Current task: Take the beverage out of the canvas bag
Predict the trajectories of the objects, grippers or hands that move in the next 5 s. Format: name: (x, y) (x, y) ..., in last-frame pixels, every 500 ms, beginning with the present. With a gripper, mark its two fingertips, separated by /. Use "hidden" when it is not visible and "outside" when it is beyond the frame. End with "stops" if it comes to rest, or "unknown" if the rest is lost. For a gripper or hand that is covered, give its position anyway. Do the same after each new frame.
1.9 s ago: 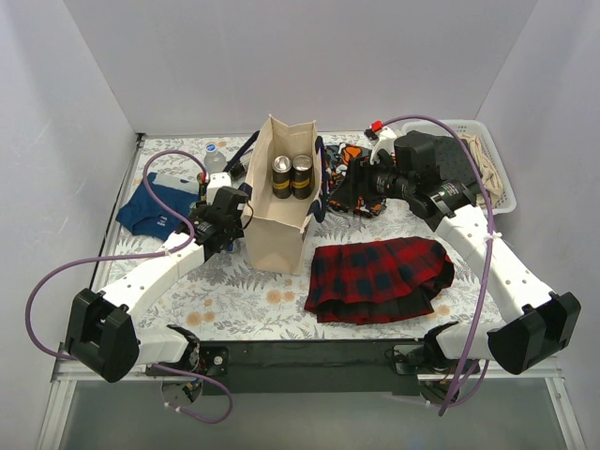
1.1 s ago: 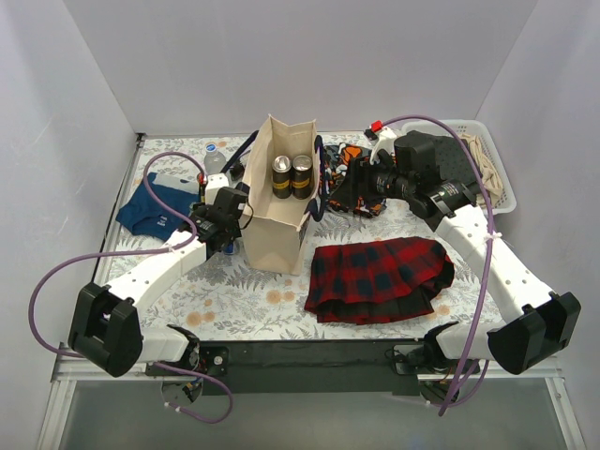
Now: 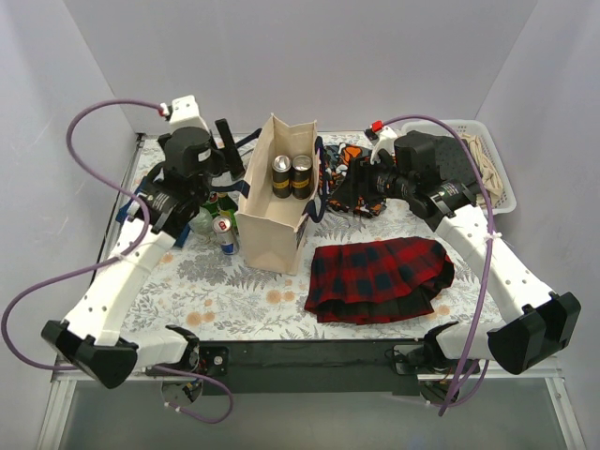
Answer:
robot's left gripper: (202, 153)/(234, 145) (266, 154)/(293, 157) (273, 153)/(298, 158) (260, 119)/(288, 122) (290, 139)/(313, 146) (284, 155)/(306, 162) (275, 154)/(298, 160) (274, 160)/(297, 166) (271, 160)/(293, 165) (269, 158)/(291, 162) (270, 163)/(290, 169)

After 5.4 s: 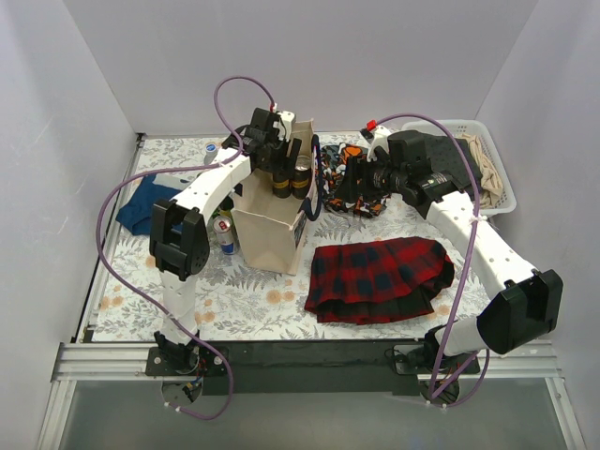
black can with yellow band: (281, 177) (281, 177) (281, 177) (281, 177) (281, 179) (280, 177) (279, 160) (275, 154) (262, 145) (226, 156) (200, 198)
robot's left gripper: (274, 166)/(293, 172) (273, 160)/(294, 166) (274, 164)/(295, 170) (277, 165)/(292, 169) (278, 168)/(293, 172) (276, 164)/(292, 169) (276, 143)/(293, 148) (267, 139)/(286, 143) (254, 126)/(275, 129) (208, 141)/(231, 140) (182, 186)/(205, 181)

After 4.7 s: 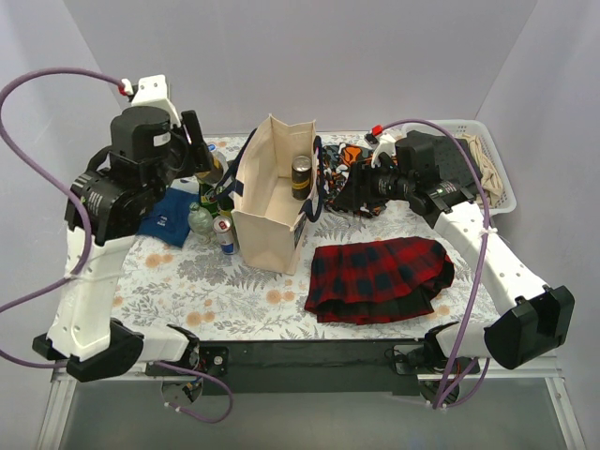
black can with yellow band: (206, 163) (195, 221) (202, 231) (204, 237) (206, 242) stops
robot's left gripper: (184, 150)/(208, 146) (180, 209)/(202, 203) (185, 226)/(206, 220) (191, 229)/(210, 223) (192, 236)/(210, 230) (193, 234)/(211, 228) (194, 237)/(211, 231) (194, 238)/(212, 232) (192, 235)/(215, 227) (185, 221)/(210, 212) (198, 147)/(225, 142)

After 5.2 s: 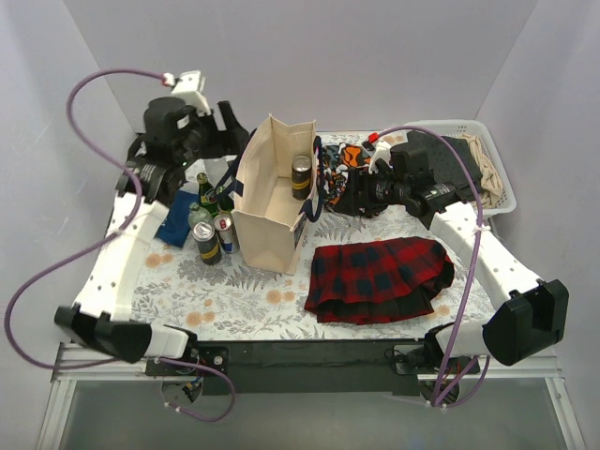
black can with yellow band: (302, 177) (302, 177) (302, 177) (302, 177) (302, 177) (300, 179) (298, 163) (285, 155) (259, 141) (230, 171) (223, 220)
robot's left gripper: (225, 135)/(251, 134) (292, 166)/(313, 170) (293, 169)/(314, 172) (292, 166)/(314, 169) (296, 165)/(312, 167) (296, 166)/(312, 168) (293, 149)/(310, 151) (286, 138)/(304, 141) (247, 119)/(268, 122) (211, 147)/(233, 147) (210, 199)/(231, 198)
robot's right gripper: (334, 207)/(353, 204) (337, 206)/(356, 202) (335, 208)/(355, 204) (335, 207)/(354, 204) (335, 206)/(355, 203) (335, 206)/(355, 203) (337, 204)/(356, 201) (340, 205)/(359, 201) (340, 206)/(359, 202) (337, 198)/(356, 195) (334, 185)/(353, 181)

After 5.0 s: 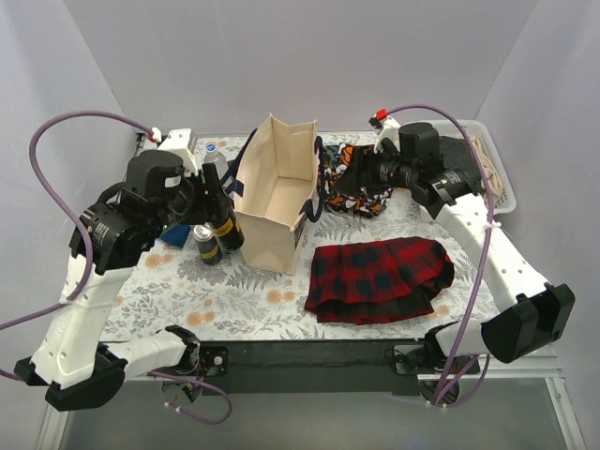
black can with yellow band: (223, 224) (219, 246) (223, 247) (225, 251) stops
robot's left gripper: (209, 202)/(230, 201) (206, 230)/(225, 227) (210, 231)/(229, 228) (212, 242)/(230, 238) (214, 239)/(232, 235) (214, 239)/(234, 234) (212, 227)/(237, 220) (209, 211)/(236, 204) (208, 199)/(236, 191) stops
robot's right gripper: (334, 185)/(353, 182) (330, 181)/(348, 178) (329, 184)/(348, 181) (329, 184)/(346, 181) (329, 191)/(346, 188) (328, 192)/(346, 189) (325, 186)/(343, 183) (311, 183)/(324, 181) (317, 180)/(317, 180) (301, 173)/(301, 173) (294, 171)/(294, 171)

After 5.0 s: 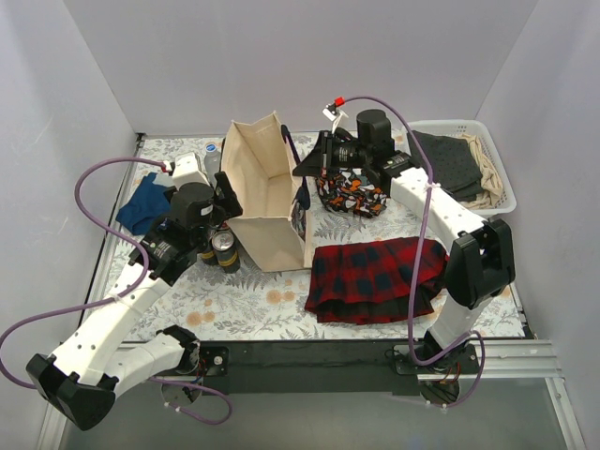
beige canvas bag: (269, 192) (290, 191) (286, 191) (286, 182) (280, 180) (284, 159) (293, 156) (306, 167) (317, 178) (322, 187) (334, 192)
robot's left gripper: (207, 201)/(235, 193) (204, 201)/(233, 192) (203, 200)/(232, 191) (202, 201)/(231, 192) (185, 190)/(214, 178) (186, 190)/(216, 178) (186, 190)/(216, 177) (210, 190)/(239, 181) (234, 183)/(262, 178) (256, 161)/(284, 157) (278, 174)/(305, 173)
robot's right gripper: (294, 171)/(294, 171) (302, 159)/(302, 159) (297, 157)/(297, 157) (294, 147)/(294, 147) (292, 134)/(292, 134) (291, 117)/(291, 117) (301, 112)/(301, 112) (321, 127)/(321, 127) (338, 138)/(338, 138) (343, 164)/(343, 164) (362, 170)/(362, 170)

